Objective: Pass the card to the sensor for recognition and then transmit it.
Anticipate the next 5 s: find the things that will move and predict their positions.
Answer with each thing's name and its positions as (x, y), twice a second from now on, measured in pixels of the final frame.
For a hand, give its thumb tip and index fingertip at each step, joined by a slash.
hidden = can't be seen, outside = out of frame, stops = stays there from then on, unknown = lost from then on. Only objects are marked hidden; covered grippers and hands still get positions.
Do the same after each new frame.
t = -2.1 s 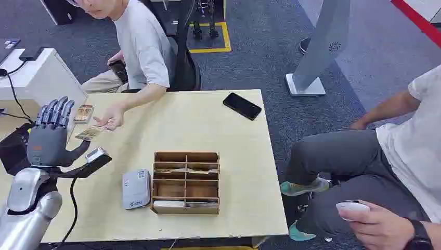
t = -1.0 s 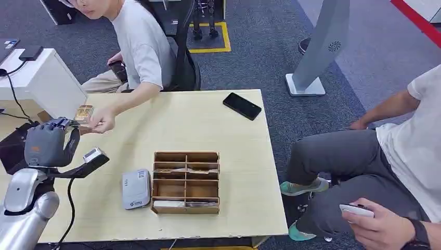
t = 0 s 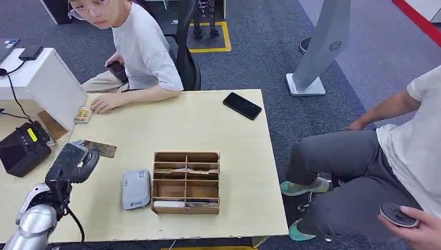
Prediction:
gold printed card: (99, 148) (101, 162) (107, 165) (114, 168) (120, 171) (123, 172) (123, 172) (122, 174) (121, 177) (120, 180) (118, 182)
round handheld controller: (399, 215) (389, 202) (378, 201) (368, 199) (359, 199) (353, 201) (350, 206) (348, 209) (346, 213) (344, 216) (343, 216)
dark reddish smartphone: (118, 72) (118, 73) (120, 76) (121, 80) (121, 82) (121, 81) (121, 79) (121, 79) (121, 79) (112, 77) (71, 63)
five-fingered robot hand: (95, 150)/(85, 144) (97, 164)/(88, 157) (103, 168)/(95, 160) (109, 171)/(101, 162) (114, 174)/(106, 164) (117, 175)/(109, 165) (117, 175)/(109, 165) (117, 177)/(109, 167) (117, 180)/(109, 170) (117, 182)/(108, 173) (115, 183)/(106, 174)
left person's card-handling hand: (92, 105)/(90, 110) (114, 96)/(110, 101) (129, 135)/(126, 142) (145, 174)/(142, 183) (155, 198)/(154, 209) (157, 196)/(158, 208) (162, 190)/(160, 199) (150, 161)/(146, 167) (134, 125)/(128, 130) (119, 98)/(113, 103) (110, 106)/(107, 113)
left person's phone hand: (105, 64)/(108, 68) (105, 65)/(108, 70) (105, 68)/(109, 74) (105, 72)/(110, 78) (105, 74)/(110, 80) (105, 73)/(110, 79) (105, 70)/(109, 76) (105, 70)/(109, 77) (105, 71)/(109, 77) (98, 69)/(102, 76) (64, 59)/(68, 66)
right person's hand with watch: (401, 208)/(378, 217) (391, 196)/(370, 204) (380, 195)/(361, 203) (368, 193)/(352, 202) (359, 193)/(344, 202) (353, 196)/(339, 205) (349, 199)/(336, 210) (346, 203)/(334, 214) (344, 207)/(333, 217) (342, 210)/(331, 220) (341, 209)/(330, 220)

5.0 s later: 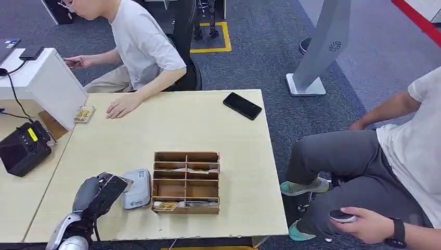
gold printed card: (118, 182) (119, 182) (122, 182) (125, 182) (127, 182) (128, 182) (128, 172) (128, 155) (110, 126) (71, 68) (69, 68)
round handheld controller: (343, 216) (341, 211) (339, 208) (337, 206) (335, 204) (338, 195) (357, 179) (384, 163) (334, 141) (311, 136) (317, 143)
dark reddish smartphone: (71, 63) hidden hidden (19, 41) (29, 44) hidden hidden hidden hidden hidden hidden
five-fingered robot hand: (115, 183)/(106, 174) (114, 182)/(107, 174) (118, 183)/(112, 174) (123, 183)/(118, 175) (126, 185)/(121, 175) (128, 185)/(123, 176) (127, 175)/(120, 166) (126, 157)/(115, 150) (107, 128)/(96, 124) (67, 72)/(53, 61) (66, 72)/(51, 59)
left person's card-handling hand: (110, 106)/(107, 113) (114, 109)/(111, 118) (100, 106)/(102, 119) (87, 103)/(93, 120) (83, 103)/(88, 121) (86, 104)/(88, 121) (86, 105)/(87, 121) (85, 105)/(85, 120) (109, 104)/(113, 116) (99, 74)/(104, 95) (91, 73)/(94, 80)
left person's phone hand: (64, 59)/(68, 66) outside outside (21, 39)/(30, 34) (33, 42)/(41, 38) outside outside outside outside outside outside
right person's hand with watch: (341, 209)/(330, 220) (339, 204)/(329, 215) (337, 202)/(327, 212) (336, 199)/(326, 208) (334, 198)/(324, 206) (338, 189)/(326, 198) (358, 172)/(340, 180) (387, 153)/(360, 160) (340, 133)/(315, 141) (317, 128)/(293, 138) (321, 136)/(298, 146)

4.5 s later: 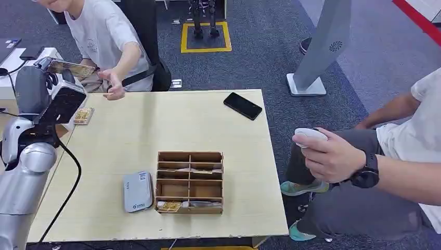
gold printed card: (71, 68) (69, 68) (68, 67) (93, 92) hidden (84, 113) (84, 114) (83, 114) (82, 115) hidden hidden
round handheld controller: (311, 136) (317, 143) (322, 151) (386, 134) hidden (427, 137) (402, 147) (385, 147) (380, 147) (380, 146) (379, 143)
five-fingered robot hand: (67, 72)/(53, 61) (66, 72)/(51, 59) (65, 72)/(50, 58) (70, 84)/(44, 36) (101, 105)/(79, 54) (143, 159)/(144, 109) (155, 178)/(167, 136) (157, 178)/(172, 142) (158, 176)/(172, 138) (160, 176)/(174, 138) (162, 182)/(178, 143)
left person's card-handling hand: (99, 74)/(104, 95) (91, 73)/(94, 80) (83, 73)/(83, 65) (98, 93)/(96, 95) (90, 99)/(92, 105) (87, 104)/(91, 111) (87, 104)/(90, 112) (84, 107)/(88, 115) (76, 116)/(82, 124) (73, 118)/(77, 124) (72, 105)/(75, 109)
right person's hand with watch: (317, 128)/(293, 138) (321, 136)/(298, 146) (326, 144)/(303, 154) (403, 135)/(367, 130) (434, 138)/(426, 148) (429, 135)/(419, 135) (402, 144)/(389, 142) (384, 146)/(371, 144) (379, 146)/(366, 145) (379, 145)/(366, 144) (379, 142)/(366, 141)

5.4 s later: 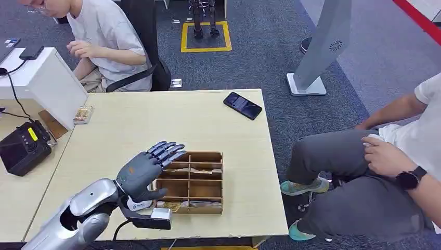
round handheld controller: (376, 142) (369, 143) (362, 144) (359, 145) (359, 147) (359, 147) (361, 148) (362, 148) (362, 148) (369, 144) (399, 129)
five-fingered robot hand: (167, 191)/(185, 152) (171, 187)/(189, 148) (175, 184)/(192, 143) (176, 181)/(191, 141) (174, 180)/(189, 140) (172, 177)/(185, 136) (172, 176)/(184, 136) (171, 179)/(185, 139) (170, 181)/(185, 143) (171, 175)/(183, 148) (171, 171)/(177, 154)
left person's card-handling hand: (70, 51)/(67, 46) (67, 38)/(62, 36) (65, 25)/(57, 26) (63, 22)/(54, 22) (62, 23)/(54, 24) (64, 22)/(55, 24) (67, 20)/(55, 22) stops
right person's hand with watch: (376, 140)/(362, 139) (371, 142)/(355, 141) (366, 144)/(348, 142) (365, 145)/(345, 144) (365, 147)/(345, 145) (365, 147)/(345, 147) (366, 148)/(347, 147) (368, 148)/(350, 147) (369, 148)/(351, 148) (374, 144)/(357, 144) (403, 129)/(385, 130)

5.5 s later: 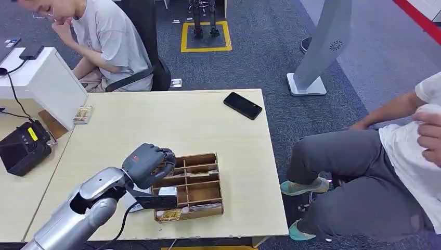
yellow patterned card: (163, 171) (162, 170) (114, 102) (59, 43) (54, 43) (82, 56) (84, 64) (86, 69) (97, 83) (115, 104) (88, 116)
round handheld controller: (430, 115) hidden hidden (425, 124) (343, 140) (343, 146) (351, 149) (363, 170) hidden hidden hidden
five-fingered robot hand: (170, 166)/(172, 160) (170, 166)/(172, 160) (117, 92)/(123, 87) (59, 30)/(68, 26) (57, 32)/(58, 23) (90, 50)/(95, 47) (92, 60)/(96, 56) (93, 66)/(96, 61) (88, 75)/(84, 54) (80, 88)/(64, 39) (76, 93)/(58, 43)
left person's card-handling hand: (69, 19)/(55, 21) (75, 39)/(68, 37) (92, 62)/(94, 59) (112, 77)/(119, 68) (110, 77)/(112, 67) (105, 63)/(103, 68) (99, 69)/(98, 75) (96, 72)/(95, 79) (103, 83)/(103, 89) (115, 101)/(117, 106) (94, 109)/(96, 117)
right person's hand with watch: (432, 113)/(413, 116) outside outside (433, 119)/(410, 127) (351, 134)/(327, 145) (354, 140)/(327, 151) (361, 144)/(332, 152) (369, 161)/(345, 172) outside outside outside

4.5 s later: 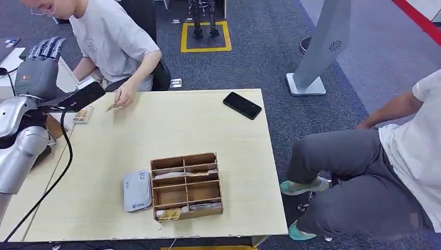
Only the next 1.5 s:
yellow patterned card: (115, 104) (88, 116) (85, 117) (81, 119)
left person's card-handling hand: (115, 101)/(117, 106) (94, 109)/(96, 117) (94, 111)/(96, 117) (83, 110)/(87, 122)

